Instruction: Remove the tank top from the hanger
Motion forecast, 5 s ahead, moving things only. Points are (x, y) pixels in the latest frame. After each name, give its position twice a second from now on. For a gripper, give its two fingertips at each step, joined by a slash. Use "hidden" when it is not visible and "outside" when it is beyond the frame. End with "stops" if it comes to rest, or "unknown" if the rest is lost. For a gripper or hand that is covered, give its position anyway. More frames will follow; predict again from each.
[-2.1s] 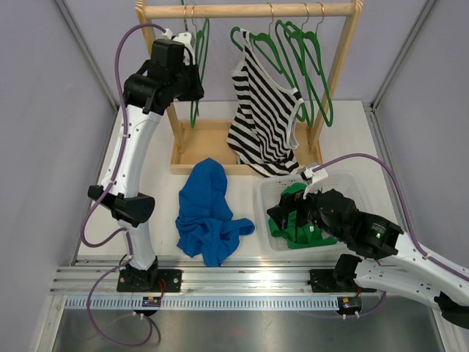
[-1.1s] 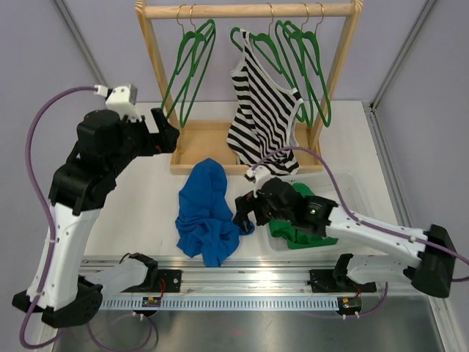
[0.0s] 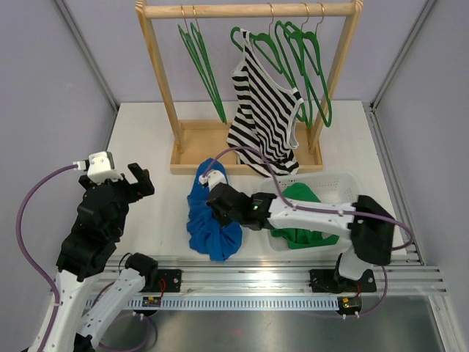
black and white striped tank top: (264, 117) (264, 117) (264, 117) (264, 117) (264, 117) (264, 117) (263, 118) (262, 119) (260, 125) (250, 125) (233, 129)
blue garment: (213, 214) (247, 200) (301, 198) (308, 210) (308, 217) stops
green plastic hanger: (268, 66) (268, 66) (268, 66) (268, 66) (268, 66) (268, 66) (267, 66) (262, 65) (255, 66) (239, 68) (214, 82)
green plastic hanger: (201, 70) (192, 67) (196, 69) (196, 69) (197, 69) (197, 69) (194, 69) (194, 69) (196, 69) (193, 69) (191, 70)
robot's left gripper: (116, 177)/(146, 170) (115, 177)/(146, 169) (115, 177)/(145, 169) (120, 167)/(150, 161) (142, 131)/(168, 128) (221, 82)/(250, 80) (262, 68)/(292, 66) (259, 71)/(274, 70) (252, 69)/(253, 69) (241, 62)/(242, 62) (213, 78)/(213, 78)
robot's right gripper: (217, 214)/(217, 214) (259, 183)/(259, 182) (324, 177)/(324, 177) (316, 202)/(316, 202) (302, 190)/(331, 194) (313, 195)/(339, 197) (297, 211)/(320, 209) (291, 215)/(312, 212) (285, 215)/(307, 212) (283, 216)/(304, 213) (279, 213)/(301, 209)

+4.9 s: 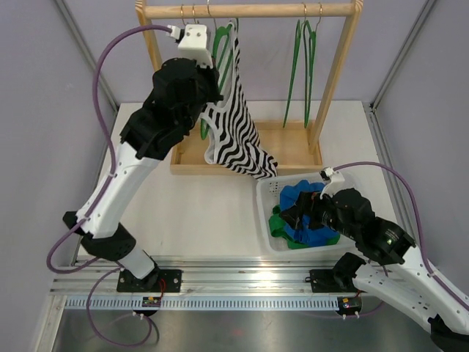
black and white striped tank top: (235, 123) (218, 166) (206, 193) (203, 204) (205, 203) (209, 200) (208, 199) (207, 198) (206, 196) (199, 207) (196, 225)
green plastic hanger: (217, 73) (194, 144) (178, 192) (175, 213) (175, 215) (179, 199) (187, 148) (196, 98) (186, 81) (116, 80) (91, 87)
robot's left gripper: (216, 72)/(217, 72) (197, 145)/(198, 145) (175, 203)/(175, 203) (173, 215)/(174, 215) (172, 218)/(172, 218) (168, 219)/(168, 219) (150, 197)/(150, 197) (179, 140)/(179, 140) (173, 123)/(173, 123) (138, 131)/(138, 131) (99, 123)/(99, 123)
robot's right gripper: (280, 213)/(301, 209) (272, 203)/(294, 198) (228, 198)/(245, 190) (195, 195)/(211, 185) (213, 181)/(213, 181) (224, 170)/(224, 170) (220, 197)/(220, 197) (237, 231)/(237, 231) (234, 227)/(234, 227) (218, 236)/(218, 236) (228, 228)/(228, 228)

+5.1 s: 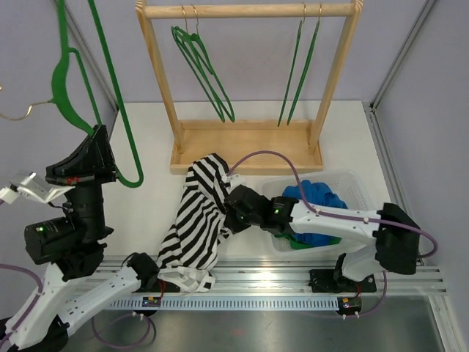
black and white striped tank top: (196, 227) (201, 226) (202, 226) (202, 226) (202, 226) (202, 226) (202, 226) (199, 227) (231, 203) (267, 186) (301, 197)
green plastic hanger: (89, 88) (164, 140) (166, 96) (169, 80) (177, 72) (187, 71) (196, 68) (198, 70) (193, 70) stops
robot's left gripper: (103, 124)/(103, 124) (160, 147)/(161, 147) (165, 94)/(165, 94) (166, 67)/(166, 67) (180, 72)/(181, 72) (151, 81)/(184, 81) (115, 167)/(147, 163) (126, 180)/(156, 177) stops
robot's right gripper: (226, 223)/(226, 223) (218, 208)/(242, 196) (228, 209)/(252, 197) (240, 212)/(262, 198) (237, 216)/(259, 201) (221, 216)/(242, 199) (202, 227)/(219, 210) (206, 221)/(206, 221) (219, 188)/(219, 188) (288, 163)/(288, 163) (312, 188)/(312, 188)

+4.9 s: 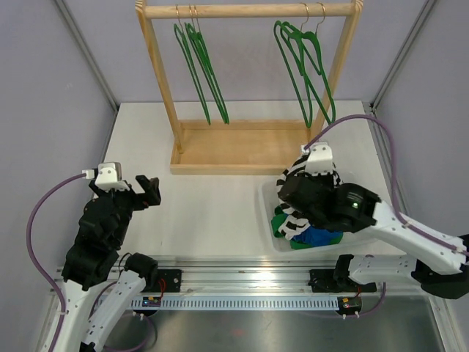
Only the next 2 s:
black and white striped tank top: (302, 194) (297, 210) (290, 200) stops
white plastic basket: (317, 212) (317, 212) (307, 203) stops
robot's left gripper: (127, 181)/(157, 178) (117, 184)/(147, 177) (115, 185)/(145, 177) (109, 184)/(139, 174) (108, 188)/(140, 180)
robot's right gripper: (315, 179)/(315, 179) (299, 216)/(299, 216) (282, 205)/(286, 205) (286, 182)/(313, 190) (325, 175)/(357, 177)

